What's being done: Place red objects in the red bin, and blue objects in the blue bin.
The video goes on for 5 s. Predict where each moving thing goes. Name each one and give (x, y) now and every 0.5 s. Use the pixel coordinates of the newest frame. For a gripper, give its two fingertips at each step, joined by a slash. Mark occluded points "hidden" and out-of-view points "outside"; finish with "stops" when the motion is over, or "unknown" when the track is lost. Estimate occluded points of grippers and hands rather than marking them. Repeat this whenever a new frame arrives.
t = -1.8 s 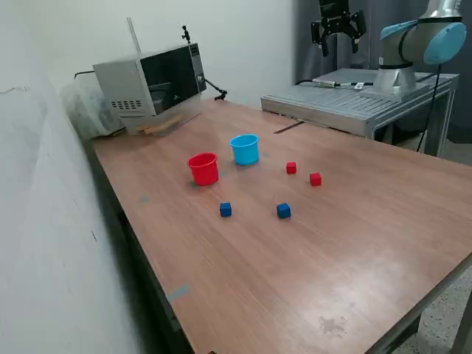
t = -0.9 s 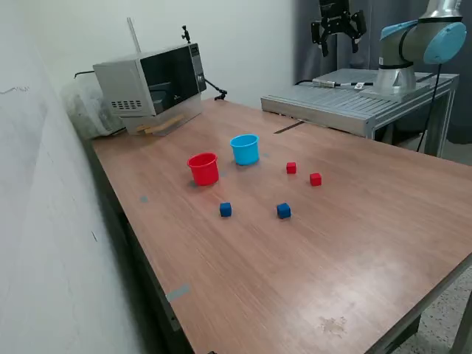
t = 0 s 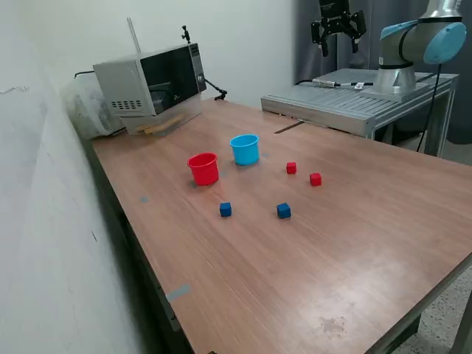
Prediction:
gripper: (327, 56)/(354, 52) (327, 56)/(354, 52) (327, 55)/(354, 52) (328, 53)/(355, 50) (328, 53)/(355, 49) (328, 52)/(356, 48) (329, 51)/(357, 48) (316, 51)/(345, 44) (291, 69)/(319, 63) (298, 116)/(330, 116) (305, 147)/(339, 145)

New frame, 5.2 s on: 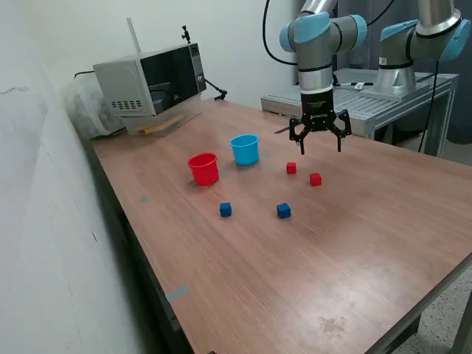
red cube: (316, 179) (316, 179) (316, 179) (316, 179) (314, 178) (303, 172) (293, 166) (274, 157) (231, 145) (210, 146) (202, 149)
gripper: (305, 154)/(338, 151) (308, 163)/(340, 156) (310, 176)/(342, 168) (301, 181)/(332, 173) (297, 182)/(328, 174) (314, 182)/(314, 182) (309, 178)/(309, 178) (276, 160)/(276, 160) (231, 146)/(231, 146) (212, 150)/(212, 150) (201, 154)/(201, 154)

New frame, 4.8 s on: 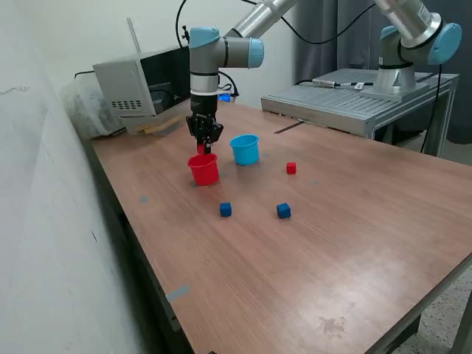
gripper: (204, 152)/(204, 152) (199, 156)/(199, 156) (198, 151)/(217, 160) (213, 144)/(236, 150) (248, 153)/(275, 152) (268, 155)/(295, 151) (280, 156)/(308, 151) (275, 157)/(304, 154) (276, 158)/(305, 156) (279, 161)/(307, 158) (279, 162)/(307, 160)

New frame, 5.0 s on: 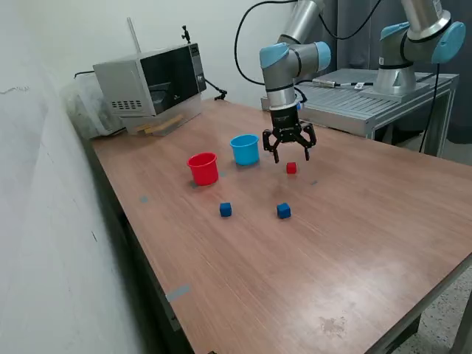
red cube: (291, 168) (291, 168) (291, 168) (289, 168) (286, 168) (265, 146) (239, 119) (209, 101) (197, 116) (196, 132) hidden
gripper: (279, 162)/(307, 160) (277, 165)/(306, 162) (275, 166)/(303, 164) (273, 166)/(301, 164) (287, 168)/(287, 168) (272, 154)/(272, 154) (239, 116)/(239, 116) (208, 100)/(208, 100) (197, 117)/(197, 117) (198, 136)/(198, 136) (200, 147)/(200, 147)

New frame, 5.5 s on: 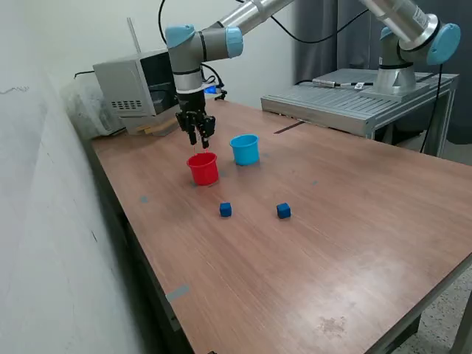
gripper: (200, 147)/(200, 147) (195, 141)/(216, 147) (223, 141)/(252, 142) (280, 137)/(317, 130) (326, 139)/(365, 128) (325, 133)/(364, 137) (309, 143)/(334, 158) (297, 172)/(320, 191) (291, 190)/(313, 212) stops

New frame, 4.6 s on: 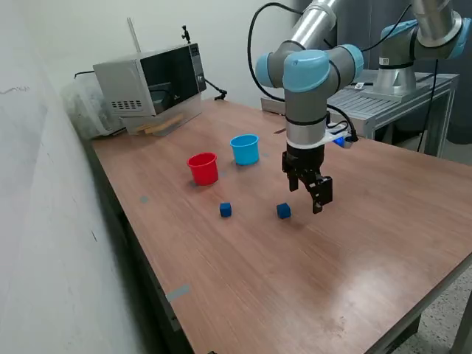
blue cube: (283, 211) (283, 211) (283, 211) (283, 211) (283, 211) (283, 211) (282, 212) (274, 199) (276, 173) (274, 141) (271, 121)
gripper: (296, 191)/(318, 211) (292, 192)/(312, 211) (281, 193)/(299, 211) (279, 195)/(296, 213) (277, 199)/(294, 217) (277, 201)/(294, 219) (285, 214)/(285, 214) (276, 205)/(276, 205) (277, 178)/(277, 178) (276, 146)/(276, 146) (274, 124)/(274, 124)

